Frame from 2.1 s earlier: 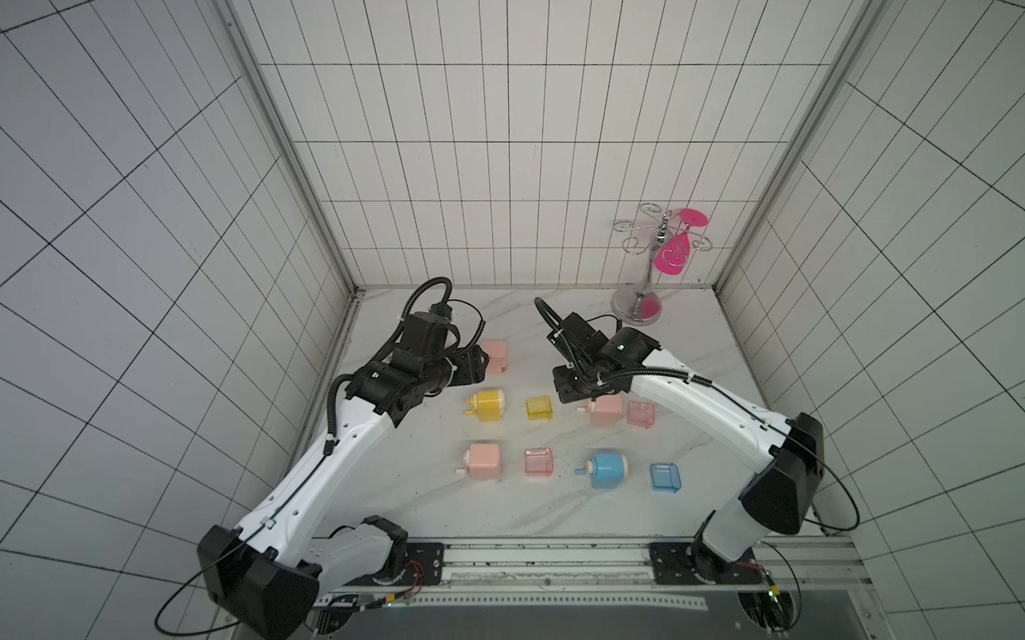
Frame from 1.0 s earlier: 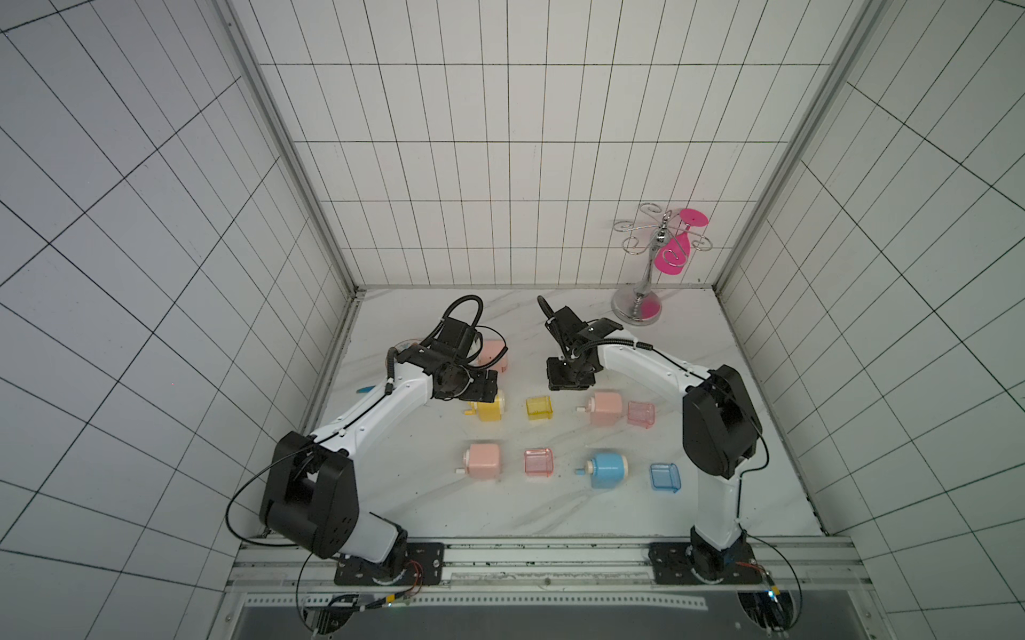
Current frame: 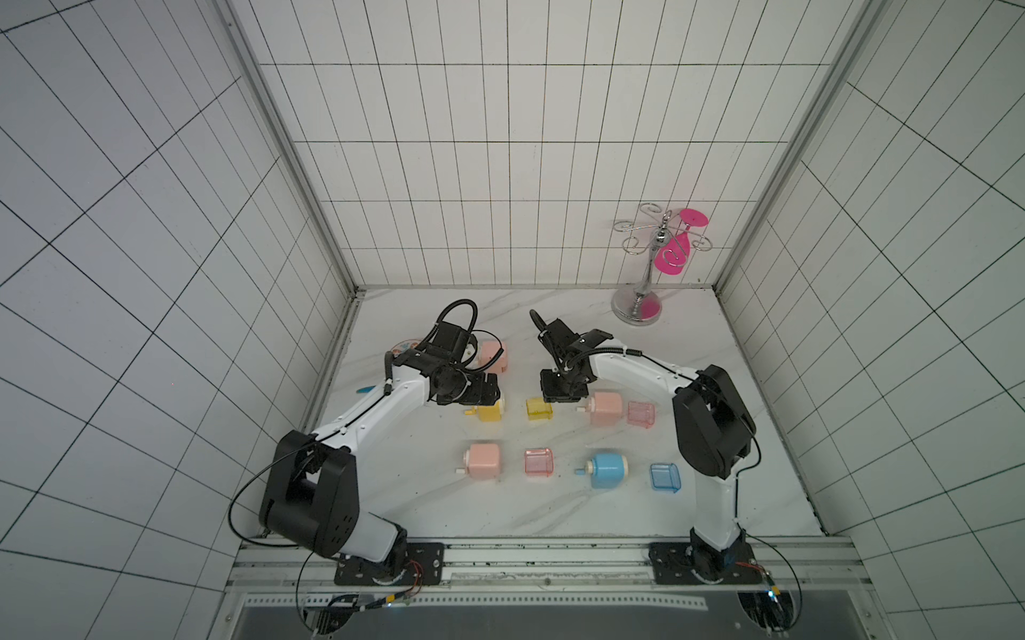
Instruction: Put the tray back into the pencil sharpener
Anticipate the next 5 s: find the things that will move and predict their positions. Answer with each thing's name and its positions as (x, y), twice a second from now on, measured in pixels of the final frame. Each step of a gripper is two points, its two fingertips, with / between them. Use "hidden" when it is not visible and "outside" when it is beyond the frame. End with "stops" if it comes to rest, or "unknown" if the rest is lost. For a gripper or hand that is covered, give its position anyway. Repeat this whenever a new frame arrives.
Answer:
clear yellow tray: (540, 408) (540, 409) (540, 410) (543, 407) (541, 405) (535, 405) (524, 405) stops
right gripper: (546, 402)/(544, 384) (545, 406)/(544, 390) (546, 411)/(544, 396) (546, 407)/(544, 394) (545, 406)/(543, 394) (538, 406)/(536, 393) (526, 405)/(524, 392) (521, 408)/(519, 395) stops

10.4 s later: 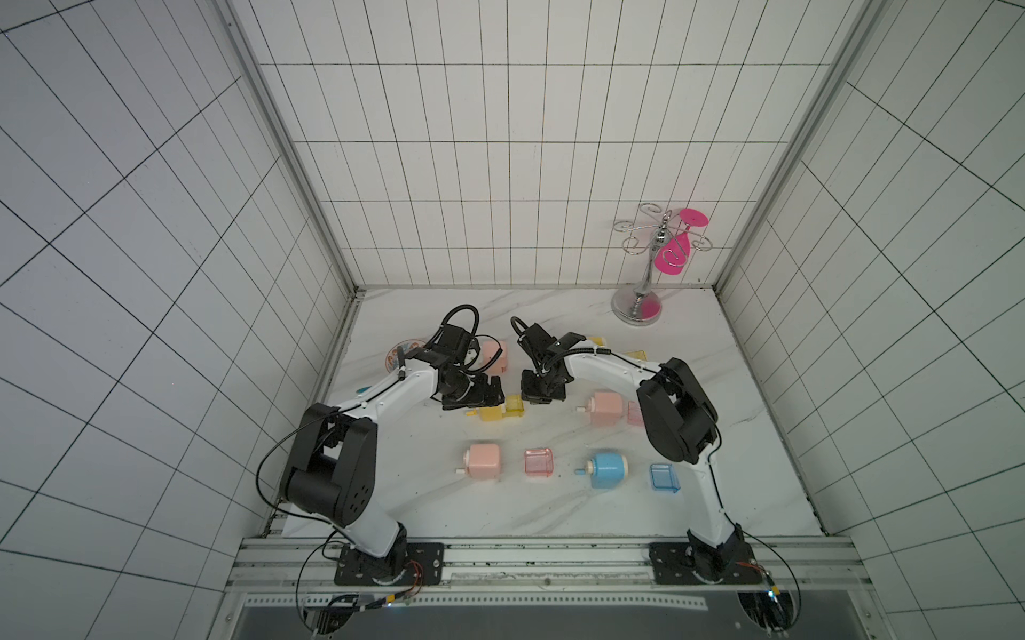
left gripper: (495, 410)/(495, 392) (496, 408)/(496, 391) (497, 408)/(497, 390) (493, 408)/(494, 390) (488, 407)/(489, 390) (483, 407)/(484, 389) (480, 408)/(479, 391) stops

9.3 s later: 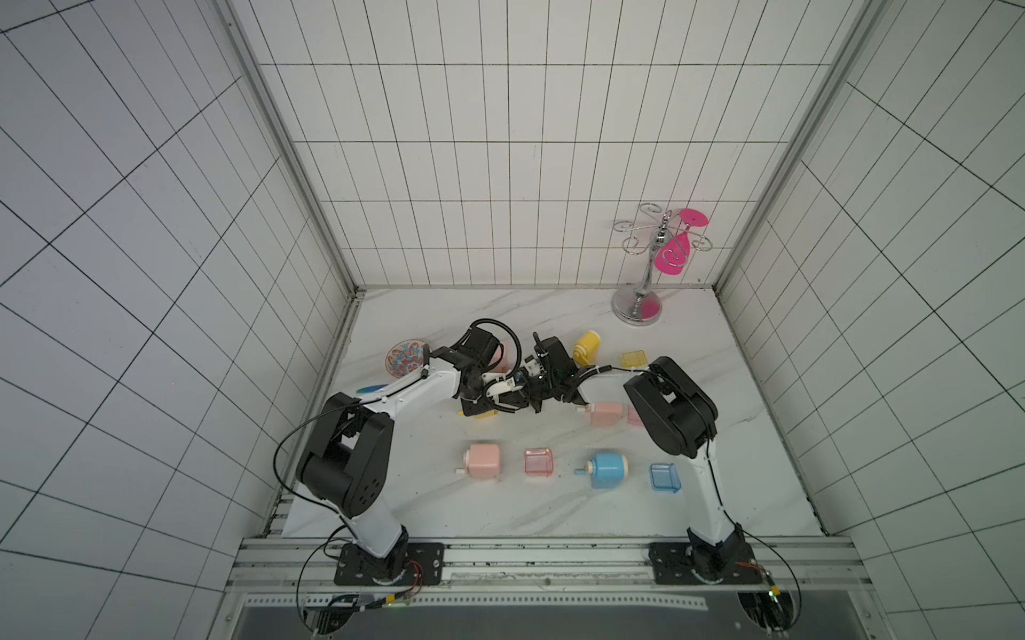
left gripper: (489, 411)/(479, 394) (489, 411)/(479, 394) (489, 413)/(480, 393) (489, 419)/(482, 390) (483, 407)/(476, 381) (471, 398)/(472, 372) (469, 431)/(481, 405) (475, 440)/(484, 416) (458, 480)/(464, 448) (459, 499)/(464, 460) (470, 492)/(474, 455)
right gripper: (500, 402)/(500, 394) (514, 394)/(514, 386) (525, 387)/(525, 379) (525, 387)/(525, 379) (533, 386)/(533, 378) (542, 389)/(542, 377) (555, 418)/(554, 400) (561, 428)/(560, 409) (561, 431)/(560, 412) (560, 435)/(558, 416) (557, 441)/(556, 421)

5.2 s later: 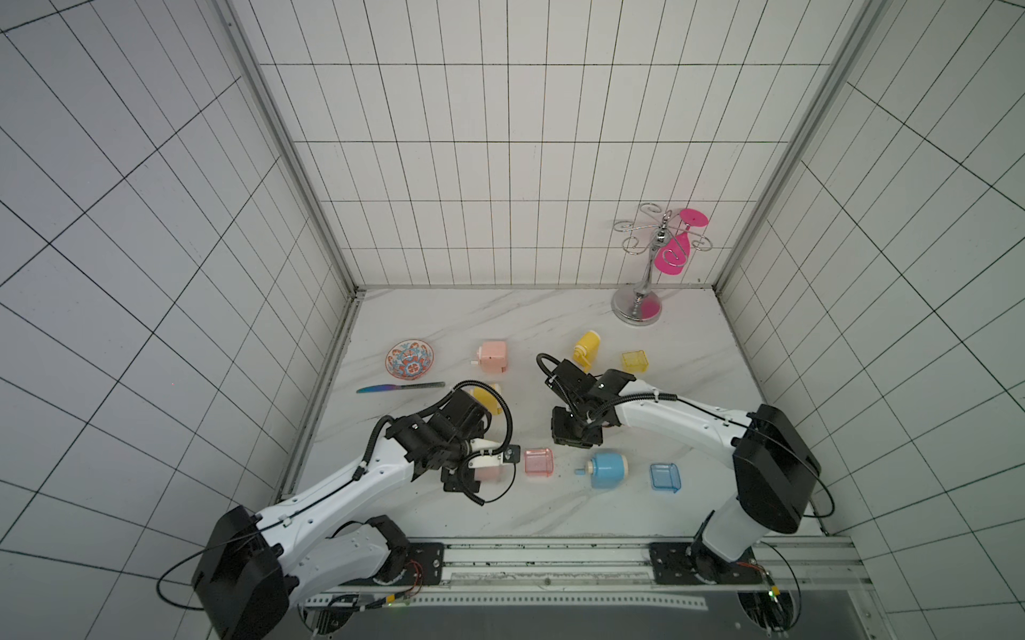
right gripper: (556, 443)/(556, 424) (547, 452)/(547, 433) (544, 456)/(543, 439) (543, 458)/(543, 440) (541, 460)/(541, 443) (540, 462)/(540, 445) stops

